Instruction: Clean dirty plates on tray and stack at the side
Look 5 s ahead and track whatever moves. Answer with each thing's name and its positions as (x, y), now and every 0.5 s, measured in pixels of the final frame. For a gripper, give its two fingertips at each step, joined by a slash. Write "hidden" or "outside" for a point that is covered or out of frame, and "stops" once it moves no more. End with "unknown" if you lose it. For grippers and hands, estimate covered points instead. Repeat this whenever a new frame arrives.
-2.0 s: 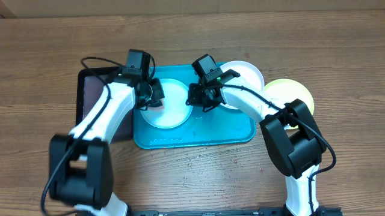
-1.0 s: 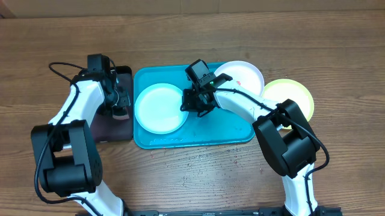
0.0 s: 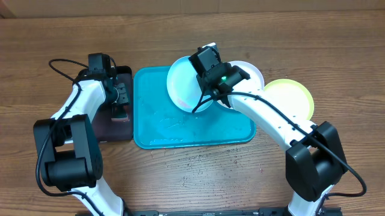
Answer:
light blue plate: (190, 84) (190, 79) (193, 73) (194, 71) (194, 71) (194, 71) (194, 71) (194, 71) (194, 71) (194, 68) (183, 62)
robot's left gripper: (111, 102)/(125, 99) (117, 99)/(118, 99) (107, 105)/(125, 101) (118, 111)/(118, 111) (105, 104)/(122, 101) (110, 111)/(121, 108) (104, 103)/(119, 100) (109, 102)/(115, 100) (110, 104)/(115, 102) (113, 104)/(113, 104) (113, 104)/(113, 104)
robot's right gripper: (217, 75)/(217, 75) (214, 72)/(214, 72) (217, 66)/(217, 66) (217, 66)/(217, 66) (217, 66)/(217, 66) (217, 66)/(217, 66) (217, 66)/(217, 66) (217, 66)/(217, 66) (217, 66)/(217, 66) (218, 62)/(218, 62) (207, 58)/(207, 58)

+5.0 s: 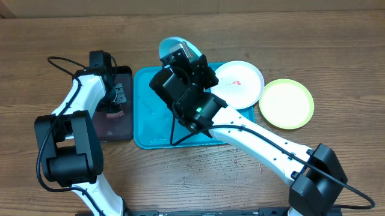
light blue plate: (183, 62) (190, 53) (260, 47) (302, 72) (296, 91) (288, 101) stops
white plate: (237, 85) (237, 85) (237, 85) (237, 85) (237, 85) (235, 85) (235, 85) (235, 85) (234, 85) (221, 87) (197, 91)
robot's right gripper: (207, 59)/(207, 59) (215, 53)/(215, 53) (292, 57)/(292, 57) (333, 92)/(333, 92) (316, 111)/(316, 112) (304, 108)/(313, 117) (273, 79)/(286, 84) (255, 75)/(268, 76) (256, 83)/(261, 83) (250, 84)/(250, 84) (218, 89)/(218, 89)

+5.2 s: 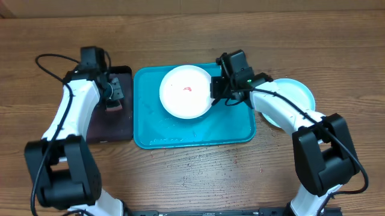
white plate: (186, 92) (186, 91) (186, 90) (186, 90) (186, 90) (186, 90) (186, 94) (191, 106) (193, 111) stops
green and pink sponge: (113, 100) (103, 105) (93, 99) (90, 88) (92, 83) (92, 83) (102, 84) (150, 87) (189, 97) (190, 104) (187, 101)
robot's left gripper: (111, 96)/(111, 96) (97, 96)/(97, 96) (89, 99)/(90, 99) (90, 87)/(90, 87) (92, 86)/(93, 86) (93, 86)/(93, 86) (94, 90)/(94, 90) (139, 97)/(139, 97) (196, 99)/(197, 99) (192, 105)/(192, 105) (177, 98)/(177, 98)
robot's right gripper: (213, 88)/(213, 88) (213, 88)/(213, 88) (213, 88)/(213, 88) (213, 88)/(213, 88) (213, 88)/(213, 88) (213, 88)/(213, 88) (213, 96)/(213, 96) (218, 104)/(218, 104) (218, 102)/(219, 102) (219, 104)/(220, 104) (218, 106)/(220, 106)

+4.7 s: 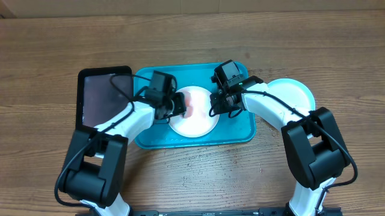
white plate: (193, 112) (194, 112) (194, 112) (195, 112) (195, 112) (196, 107) (199, 94) (204, 78) (206, 70) stops
green and pink sponge: (183, 104) (190, 99) (191, 107) (163, 105) (136, 102) (116, 101) (112, 104) (111, 107) (111, 108) (112, 105) (113, 103)
robot's left gripper: (181, 106)/(181, 106) (190, 100)/(190, 100) (188, 107)/(188, 107) (173, 97)/(173, 97) (141, 96)/(141, 96) (110, 98)/(111, 98) (112, 105)/(112, 105) (98, 105)/(119, 102) (102, 103)/(118, 101) (109, 98)/(109, 98) (102, 106)/(119, 104)
robot's right gripper: (219, 106)/(220, 106) (219, 107)/(221, 106) (219, 107)/(221, 106) (219, 107)/(221, 106) (219, 107)/(223, 106) (220, 105)/(220, 105) (232, 82)/(232, 82) (230, 69)/(230, 69) (230, 64)/(230, 64) stops

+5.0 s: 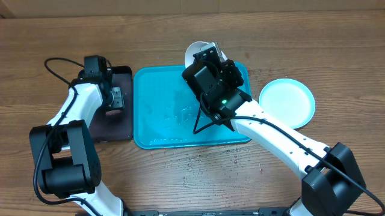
white plate: (206, 68) (206, 68) (211, 65) (218, 60) (232, 54) (249, 57) (266, 78) (283, 98) (287, 103) stops
green and pink sponge: (113, 103) (109, 109) (106, 108) (106, 108) (107, 108) (107, 108) (107, 108) stops
robot's left gripper: (102, 106)/(119, 104) (107, 113)/(107, 113) (101, 104)/(116, 101) (104, 99)/(119, 95) (103, 106)/(119, 101) (102, 106)/(119, 101) (101, 107)/(121, 101) (101, 107)/(121, 101) (104, 102)/(132, 95) (109, 132)/(138, 125) (101, 132)/(133, 128)
robot's right gripper: (230, 64)/(230, 64) (230, 64)/(230, 64) (233, 63)/(233, 63) (239, 61)/(239, 61) (243, 59)/(243, 59) (306, 64)/(306, 64) (325, 105)/(325, 105) (313, 103)/(318, 109) (267, 88)/(288, 98) (254, 109)/(281, 113) (271, 103)/(303, 103)

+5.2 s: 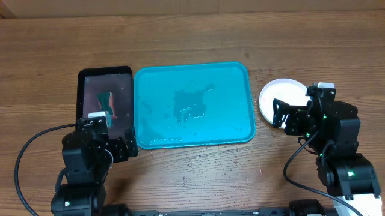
robot's left gripper: (101, 132)/(133, 128) (101, 132)/(133, 128) (101, 132)/(133, 128) (101, 132)/(133, 128) (101, 132)/(133, 128) (101, 132)/(133, 128) (101, 132)/(133, 128) (101, 134)/(133, 130) (106, 126)/(138, 127) (109, 124)/(141, 127) (110, 125)/(142, 128)
robot's right gripper: (274, 102)/(307, 103) (270, 103)/(301, 104) (275, 90)/(308, 91) (287, 105)/(322, 101) (282, 116)/(314, 114) (276, 121)/(307, 120) stops

